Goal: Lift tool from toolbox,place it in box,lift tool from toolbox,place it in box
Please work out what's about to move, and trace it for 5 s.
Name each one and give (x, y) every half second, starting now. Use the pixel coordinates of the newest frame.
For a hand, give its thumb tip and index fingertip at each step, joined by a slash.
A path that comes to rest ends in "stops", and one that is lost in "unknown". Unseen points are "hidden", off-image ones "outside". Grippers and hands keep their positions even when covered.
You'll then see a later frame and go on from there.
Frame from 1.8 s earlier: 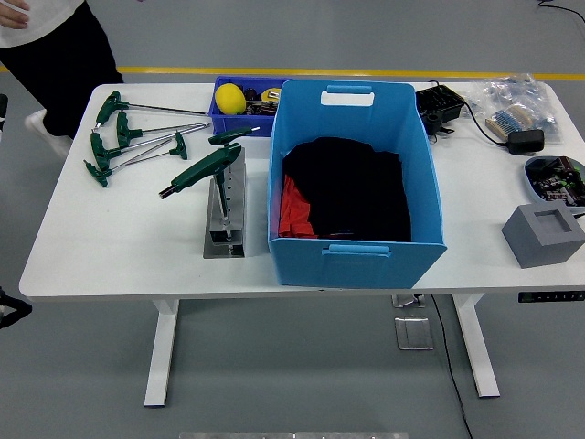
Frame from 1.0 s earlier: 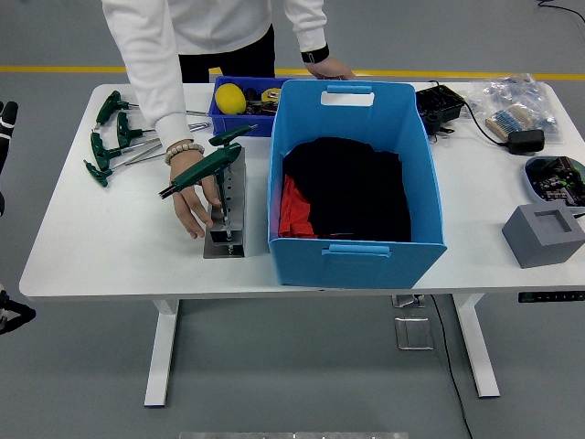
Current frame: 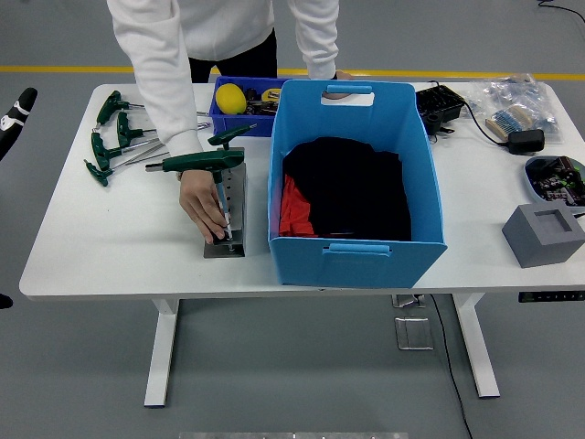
five-fingered robot hand: (32, 90)/(0, 90) (174, 169)/(140, 99) (225, 169)/(198, 92) (232, 181)/(207, 115) (237, 191)/(213, 137) (235, 192)/(209, 154) (232, 192)/(203, 167) (230, 192)/(198, 174) (230, 190)/(196, 175) (230, 188)/(194, 174) (230, 183)/(192, 171)

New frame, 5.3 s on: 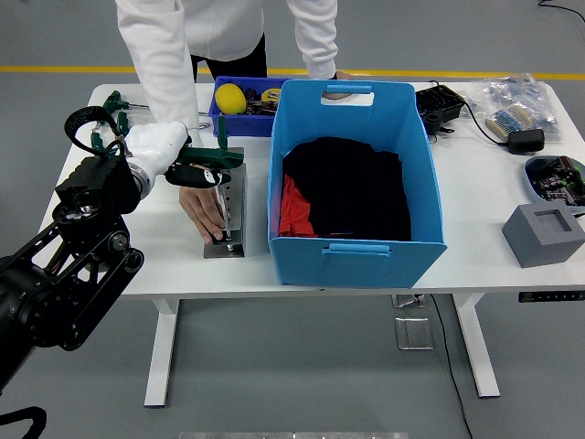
large green T-handle hex key: (208, 175) (209, 166) (207, 155) (200, 133) (200, 108) (214, 60) (290, 83) (338, 142) (352, 174) (348, 179) (340, 178)
five-fingered robot hand: (229, 178)/(190, 166) (233, 168)/(189, 157) (230, 155)/(186, 147) (221, 131)/(176, 124) (220, 107)/(172, 101) (233, 58)/(180, 50) (311, 82)/(259, 72) (353, 145)/(312, 127) (365, 182)/(330, 160) (362, 185)/(333, 162) (354, 182)/(335, 157)
human hand on the left: (222, 208)/(224, 226) (229, 211)/(219, 228) (232, 206)/(216, 230) (204, 169)/(195, 198) (246, 147)/(210, 184) (238, 147)/(211, 186) (238, 146)/(226, 166) (238, 145)/(226, 164) (238, 141)/(219, 165) (237, 137)/(218, 160) (235, 133)/(219, 151)

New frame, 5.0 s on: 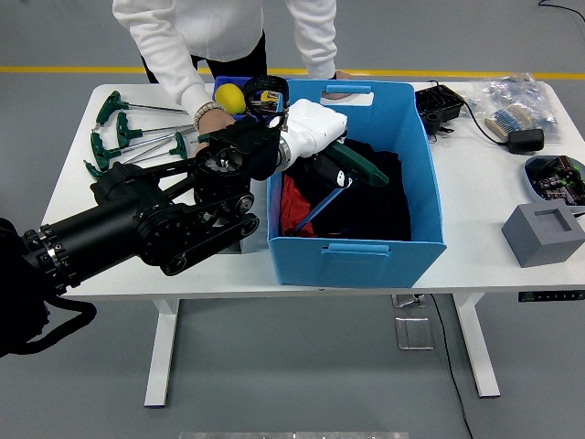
large green T-handle hex key: (340, 178) (369, 185) (363, 187) stops
five-fingered robot hand: (354, 182)/(335, 157) (340, 127)/(316, 103) (334, 118)/(320, 73) (298, 143)/(276, 102) (273, 120)/(247, 99) (209, 129)/(211, 124) (198, 140)/(215, 165) (193, 136)/(203, 156) (193, 128)/(206, 148) (195, 126)/(208, 148) (203, 122)/(218, 145)
human hand on the left: (235, 133)/(219, 151) (239, 87)/(229, 108) (216, 90)/(201, 110) (229, 93)/(215, 112) (250, 113)/(235, 122) (247, 93)/(235, 102) (206, 96)/(197, 108) (163, 95)/(151, 104) (94, 87)/(76, 85) (115, 89)/(95, 89) (115, 89)/(95, 89)

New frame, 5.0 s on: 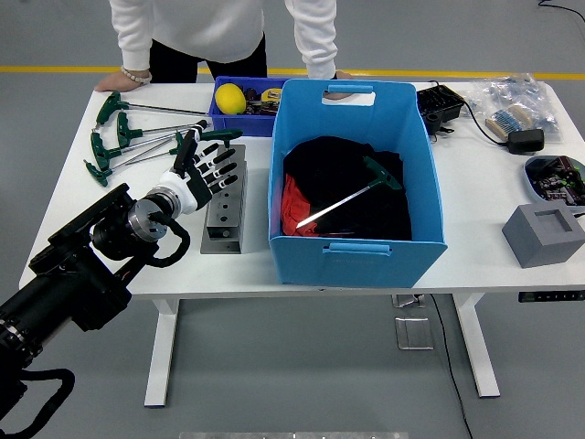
small green T-handle hex key: (224, 146) (224, 146) (224, 146) (224, 146) (228, 144) (235, 140) (238, 133) (235, 114) (250, 86) (277, 55) (316, 93)
five-fingered robot hand: (203, 122)/(218, 145) (193, 119)/(215, 145) (192, 110)/(220, 141) (201, 110)/(228, 143) (208, 107)/(235, 140) (213, 102)/(242, 134) (213, 94)/(246, 126) (207, 72)/(243, 106) (216, 41)/(263, 76) (236, 7)/(299, 42) (298, 28)/(341, 83)
human hand on the left: (115, 89)/(95, 89) (134, 67)/(122, 67) (229, 97)/(224, 111) (193, 104)/(191, 113) (142, 77)/(139, 84) (108, 38)/(103, 43) outside outside outside outside outside
human hand on the right: (325, 94)/(347, 94) (325, 94)/(347, 94) (325, 94)/(347, 94) (325, 94)/(347, 94) (325, 93)/(346, 94) (313, 82)/(327, 86) (262, 51)/(270, 60) (180, 19)/(188, 26) outside outside outside

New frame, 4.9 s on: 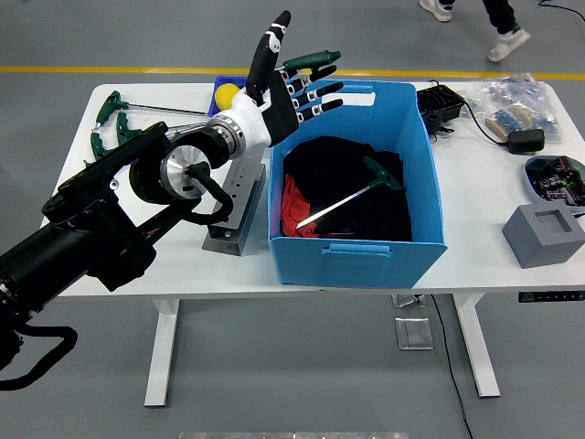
small green T-handle hex key: (312, 79) (335, 151) (360, 226) (363, 240) (365, 246) stops
five-fingered robot hand: (287, 12)/(335, 68) (340, 91)/(362, 146) (366, 123)/(364, 156) (347, 90)/(330, 98) (281, 94)/(263, 84) (204, 141)/(195, 124) (123, 184)/(116, 166) (25, 159)/(8, 141) (31, 142)/(12, 123) (38, 132)/(19, 112) (46, 127)/(22, 107)

